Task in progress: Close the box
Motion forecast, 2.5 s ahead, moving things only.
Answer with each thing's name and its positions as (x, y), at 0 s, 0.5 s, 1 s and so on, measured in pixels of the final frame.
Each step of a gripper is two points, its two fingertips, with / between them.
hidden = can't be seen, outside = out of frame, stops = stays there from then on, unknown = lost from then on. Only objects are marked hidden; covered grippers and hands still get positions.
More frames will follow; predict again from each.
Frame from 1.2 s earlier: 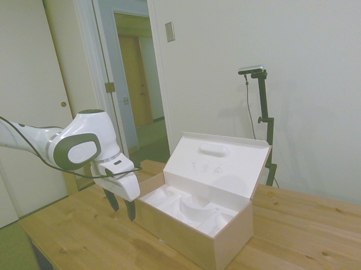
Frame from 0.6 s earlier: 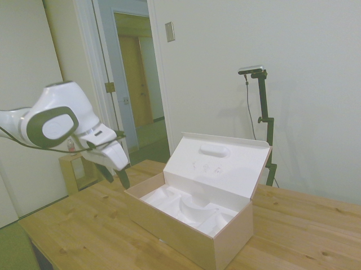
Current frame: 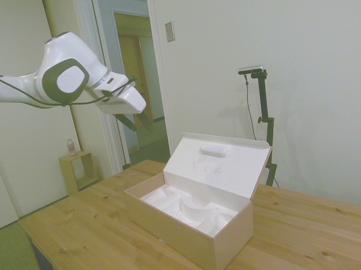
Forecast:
gripper: (157, 128)/(142, 127) (189, 115)/(174, 116) (209, 113)/(194, 114) (222, 122)/(207, 122) (232, 143)/(217, 142) (214, 147)/(199, 142)

